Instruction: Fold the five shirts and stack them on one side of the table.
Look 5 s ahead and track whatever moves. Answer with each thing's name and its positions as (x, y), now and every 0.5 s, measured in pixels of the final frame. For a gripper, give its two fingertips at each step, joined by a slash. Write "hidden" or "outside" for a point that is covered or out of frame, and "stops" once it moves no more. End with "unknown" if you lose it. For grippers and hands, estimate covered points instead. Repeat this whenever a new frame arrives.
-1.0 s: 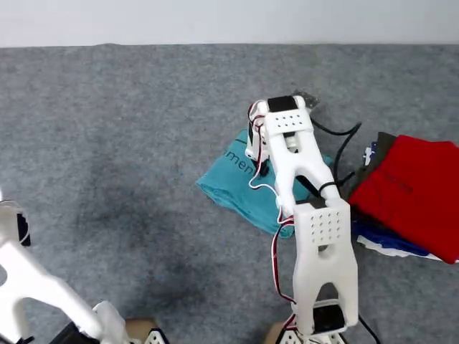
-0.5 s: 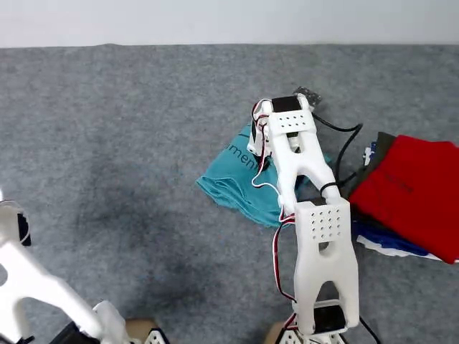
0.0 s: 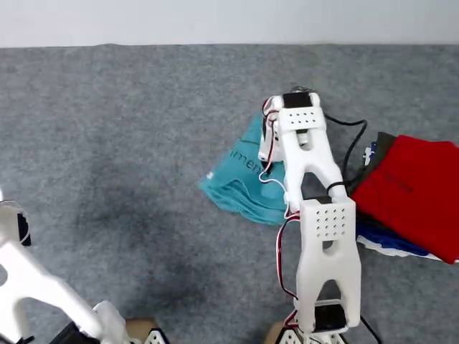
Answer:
teal folded shirt: (266, 170) (319, 152) (380, 122) (407, 173) (411, 182) (414, 187) (412, 190) (411, 193) stops
left gripper: (14, 245)/(20, 242) (14, 245)/(20, 242) (14, 245)/(20, 242) (14, 245)/(20, 242) (16, 247)/(22, 244) (19, 249)/(24, 247) (19, 250)/(25, 247) (19, 250)/(25, 247) (25, 241)/(31, 239) (54, 219)/(59, 217) (91, 213)/(97, 213)
right gripper: (280, 166)/(286, 166) (329, 145)/(334, 146) (387, 120)/(392, 122) (423, 159)/(428, 162) (429, 162)/(435, 165) (421, 172)/(429, 176) (409, 185)/(418, 190) (420, 202)/(427, 206) (436, 204)/(441, 208) (395, 192)/(401, 194) (347, 208)/(353, 210)

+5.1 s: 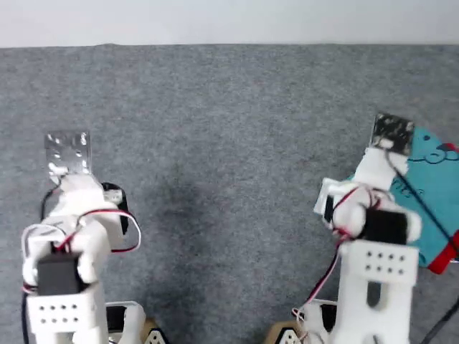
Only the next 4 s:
left gripper: (98, 213)/(104, 213) (125, 236)/(131, 236) (132, 249)/(138, 250) (140, 262)/(146, 263) (131, 261)/(137, 262) (127, 262)/(133, 262) stops
right gripper: (339, 211)/(344, 214) (315, 244)/(321, 244) (310, 254)/(316, 254) (306, 265)/(311, 264) stops

